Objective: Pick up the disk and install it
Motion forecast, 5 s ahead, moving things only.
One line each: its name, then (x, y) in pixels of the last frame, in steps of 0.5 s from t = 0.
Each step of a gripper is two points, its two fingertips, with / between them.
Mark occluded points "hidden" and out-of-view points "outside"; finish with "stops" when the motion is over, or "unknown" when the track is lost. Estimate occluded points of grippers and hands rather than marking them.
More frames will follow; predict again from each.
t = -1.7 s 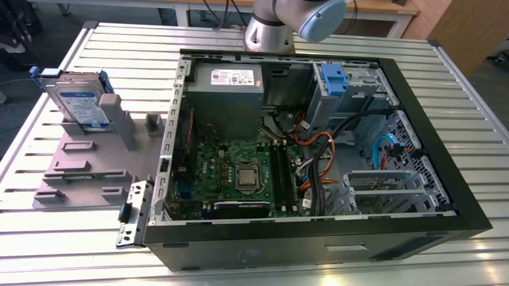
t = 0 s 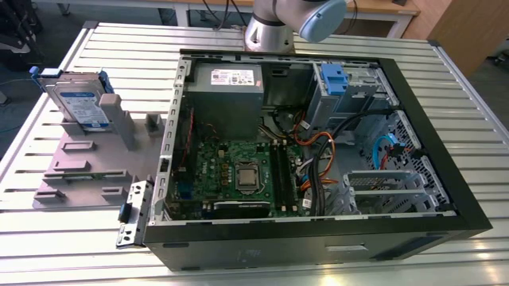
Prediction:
gripper: (49, 77)/(49, 77) (49, 77)/(49, 78) (51, 73)/(47, 82) (52, 69)/(45, 85) (52, 65)/(43, 87) (53, 66)/(44, 88) (53, 67)/(44, 88) (54, 67)/(45, 89) stops

